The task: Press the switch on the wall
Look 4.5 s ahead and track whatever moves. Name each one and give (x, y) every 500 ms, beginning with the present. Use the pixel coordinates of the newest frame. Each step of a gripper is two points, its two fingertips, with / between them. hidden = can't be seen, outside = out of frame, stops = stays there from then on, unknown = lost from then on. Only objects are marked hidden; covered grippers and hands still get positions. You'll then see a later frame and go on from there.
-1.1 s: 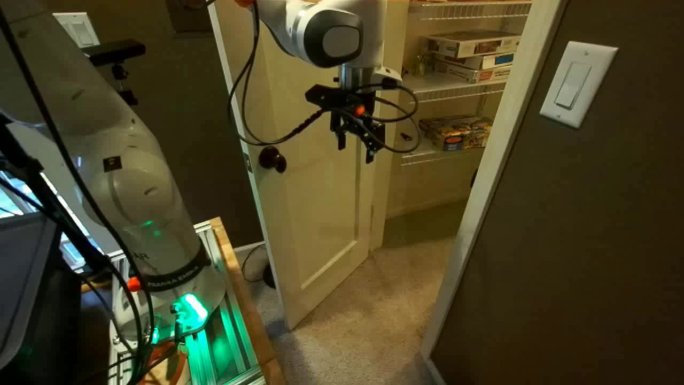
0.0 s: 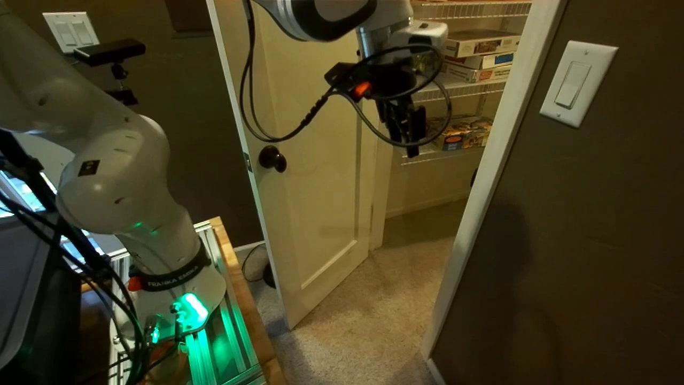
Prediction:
gripper: (413, 156)/(397, 145) (462, 115)/(457, 111) (532, 72)/(531, 72) (548, 79)/(548, 79) (549, 83)/(548, 83) (555, 92)/(554, 92) (565, 94)/(565, 93) (543, 112)/(542, 112) (486, 128)/(476, 123) (464, 133)/(434, 122)

